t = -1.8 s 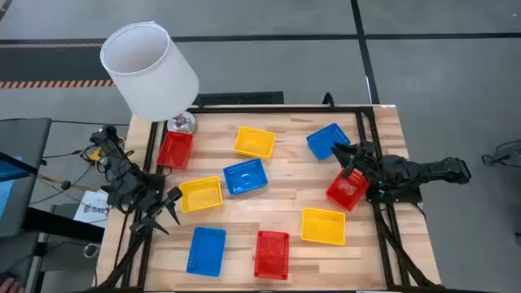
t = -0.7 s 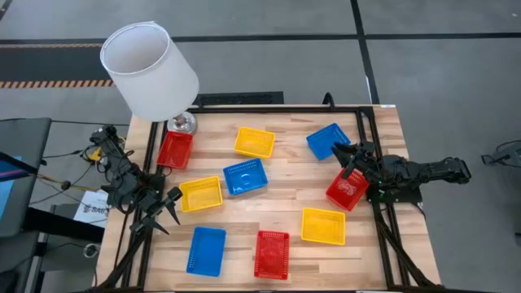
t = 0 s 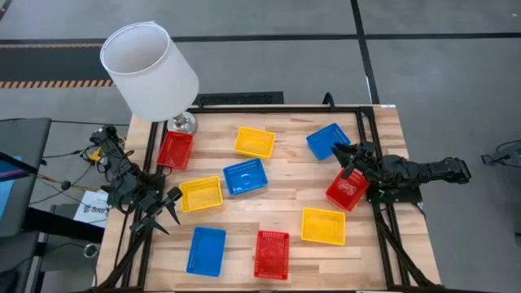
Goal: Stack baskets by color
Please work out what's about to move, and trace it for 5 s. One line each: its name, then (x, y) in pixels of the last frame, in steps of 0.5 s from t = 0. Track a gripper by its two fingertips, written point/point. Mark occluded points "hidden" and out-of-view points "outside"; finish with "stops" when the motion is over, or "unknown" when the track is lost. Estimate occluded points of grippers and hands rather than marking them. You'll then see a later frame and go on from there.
robot's left gripper: (179, 226)/(170, 235) (181, 216)/(173, 226) (178, 207)/(170, 218) (178, 190)/(171, 201) (180, 178)/(174, 189) (180, 161)/(175, 168) (183, 161)/(184, 168) (186, 171)/(192, 177) (201, 174)/(206, 184) (198, 171)/(203, 182) (196, 179)/(198, 184)
robot's right gripper: (331, 148)/(334, 144) (331, 148)/(334, 144) (331, 148)/(334, 144) (331, 147)/(334, 143) (331, 147)/(334, 144) (344, 138)/(345, 133) (342, 139)/(347, 134) (334, 152)/(340, 147) (329, 158)/(334, 152) stops

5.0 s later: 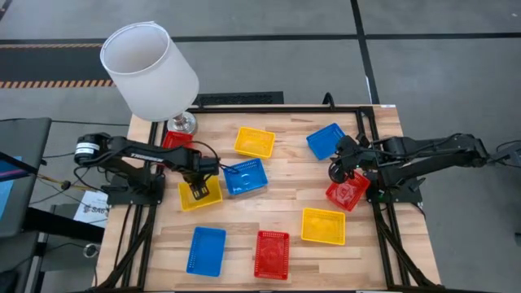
yellow basket: (200, 193) (201, 190) (209, 181) (230, 159) (245, 140) (247, 138) (250, 141) stops
robot's left gripper: (196, 179)/(198, 184) (196, 179)/(196, 179) (200, 169)/(200, 169) (229, 141)/(229, 141) (250, 119)/(250, 119) (250, 126)/(250, 126) (253, 130)/(252, 133) (257, 116)/(253, 130) (265, 105)/(262, 121) (272, 104)/(269, 121) (256, 107)/(254, 124)

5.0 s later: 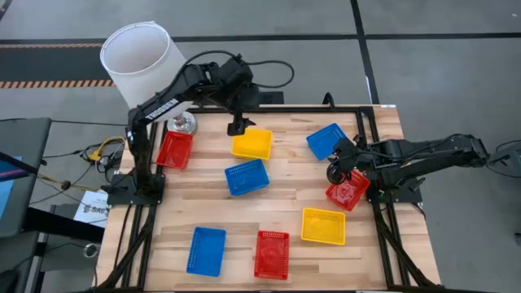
red basket: (175, 151) (175, 151) (175, 151) (175, 151) (175, 151) (175, 151) (175, 151) (175, 151) (175, 151) (184, 148) (200, 145)
robot's left gripper: (256, 107)/(254, 124) (258, 115)/(257, 129) (252, 114)/(252, 128) (248, 109)/(249, 123) (226, 113)/(234, 126) (192, 142)/(204, 152) (182, 150)/(195, 157) (181, 155)/(194, 161) (184, 157)/(187, 158) (192, 158)/(192, 158) (206, 155)/(206, 155)

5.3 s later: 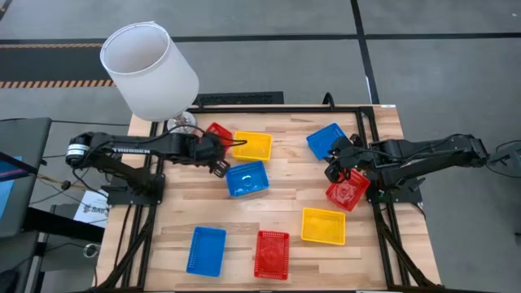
red basket: (213, 142) (242, 167) (247, 203) (263, 227) (273, 245) (271, 238) (267, 245) (268, 249) (265, 249) (261, 243) (262, 235)
red basket: (272, 255) (272, 255) (272, 255) (272, 255) (272, 255) (272, 255) (272, 255) (271, 255) (268, 252) (261, 243) (259, 236)
robot's left gripper: (218, 156)/(218, 156) (239, 181)/(239, 181) (242, 218)/(242, 218) (256, 240)/(256, 240) (253, 256)/(253, 256) (255, 232)/(255, 232) (259, 231)/(259, 231) (254, 243)/(254, 243) (252, 244)/(252, 244) (247, 230)/(247, 230) (250, 225)/(249, 225)

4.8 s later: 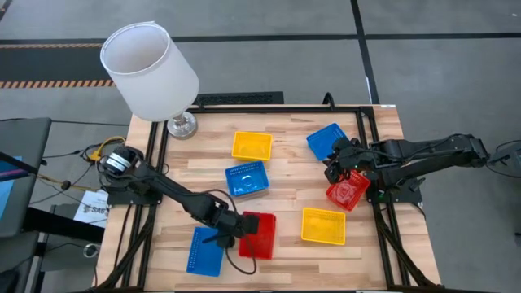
red basket: (258, 235) (268, 235) (261, 236) (260, 236) (254, 236) (248, 235) stops
red basket: (258, 236) (261, 237) (261, 237) (260, 237) (254, 236) (248, 235) stops
red basket: (348, 188) (348, 188) (348, 188) (348, 188) (348, 188) (348, 188) (348, 188) (347, 188) (310, 179) (300, 176) (294, 175)
robot's left gripper: (246, 226)/(246, 226) (254, 230)/(249, 230) (252, 218)/(249, 218) (251, 199)/(251, 201) (250, 197)/(250, 197) (249, 199)/(249, 199) (249, 188)/(249, 188) (248, 176)/(250, 182) (247, 171)/(249, 178) (261, 163)/(264, 169) (275, 166)/(279, 170)
robot's right gripper: (322, 162)/(326, 157) (322, 163)/(327, 158) (322, 163)/(327, 158) (308, 195)/(310, 189) (290, 230)/(290, 226) (272, 237)/(273, 237) (304, 212)/(305, 211) (346, 183)/(346, 183) (296, 180)/(296, 180) (303, 193)/(304, 193) (324, 212)/(325, 212)

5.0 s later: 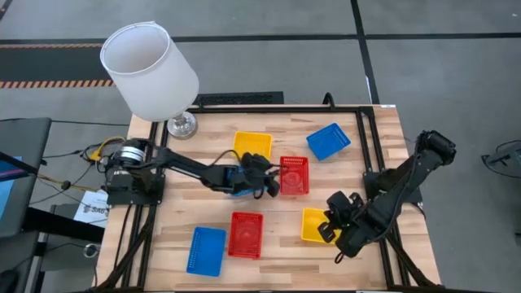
red basket: (294, 175) (294, 175) (296, 176) (301, 186) (303, 189) (301, 190) (302, 191) (302, 191) (303, 193) (283, 190) (263, 187)
robot's left gripper: (275, 166)/(279, 170) (282, 168)/(287, 172) (281, 176)/(286, 179) (287, 179)/(287, 179) (289, 181)/(290, 181) (287, 181)/(295, 189) (291, 176)/(299, 186) (289, 182)/(295, 190) (291, 184)/(292, 186) (292, 176)/(292, 176) (247, 179)/(247, 180)

